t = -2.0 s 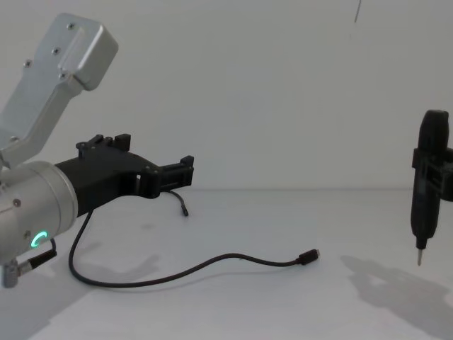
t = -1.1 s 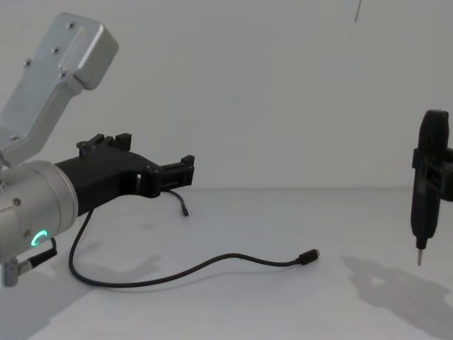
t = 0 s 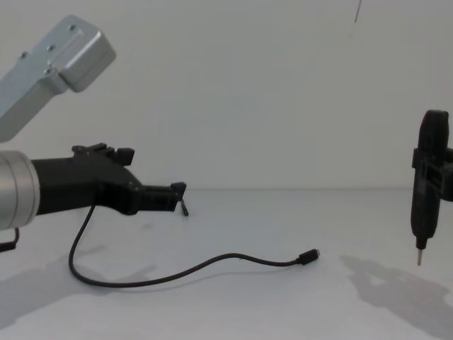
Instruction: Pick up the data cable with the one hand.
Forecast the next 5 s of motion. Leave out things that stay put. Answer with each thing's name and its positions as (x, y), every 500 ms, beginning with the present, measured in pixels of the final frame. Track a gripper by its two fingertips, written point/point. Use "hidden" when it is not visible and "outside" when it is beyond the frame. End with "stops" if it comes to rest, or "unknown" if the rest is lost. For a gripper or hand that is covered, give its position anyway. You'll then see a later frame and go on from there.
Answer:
black data cable: (168, 251) (168, 251) (168, 251) (168, 251) (168, 251) (168, 251) (168, 251) (169, 252) (171, 253) (169, 247) (169, 221)
robot's left gripper: (138, 150)/(186, 186) (136, 178)/(179, 217) (163, 200)/(201, 242) (181, 214)/(218, 253) (202, 222)/(241, 257) (217, 231)/(256, 265) (223, 237)/(262, 272) (236, 251)/(261, 273) (244, 262)/(251, 268) (243, 254)/(247, 257) (247, 194)/(251, 197)

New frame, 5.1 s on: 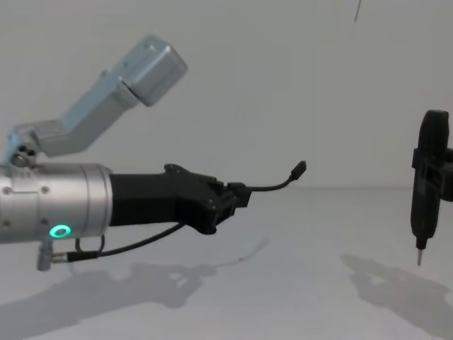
black data cable: (168, 215) (149, 220) (143, 236) (163, 255) (172, 260) (174, 262) stops
black voltage tester pen: (428, 181) (428, 181) (428, 181) (428, 181) (427, 172) (413, 142) (392, 127) (372, 127) (357, 137) (352, 141) (352, 134)
robot's left gripper: (247, 190)/(250, 193) (221, 197)/(224, 201) (217, 219)/(220, 223) (243, 245)/(246, 249) (255, 253)/(258, 258) (258, 256)/(262, 260) stops
robot's right gripper: (421, 159)/(439, 157) (421, 159)/(439, 157) (421, 159)/(438, 157) (421, 159)/(439, 157) (420, 153)/(438, 150) (410, 116)/(427, 117) (387, 101)/(405, 103) (367, 102)/(385, 102) (351, 117)/(368, 116) (346, 119)/(363, 117) (346, 112)/(364, 110)

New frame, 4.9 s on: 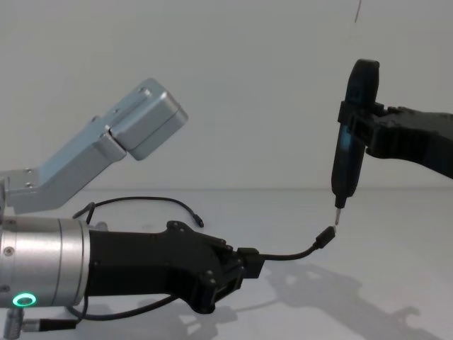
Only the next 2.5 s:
black voltage tester pen: (353, 134) (351, 134) (355, 139) (356, 142) (351, 144) (346, 144)
robot's right gripper: (347, 113)/(364, 111) (343, 113)/(361, 110) (349, 119)/(367, 116) (351, 122)/(368, 120) (345, 124)/(361, 123) (341, 124)/(357, 123)

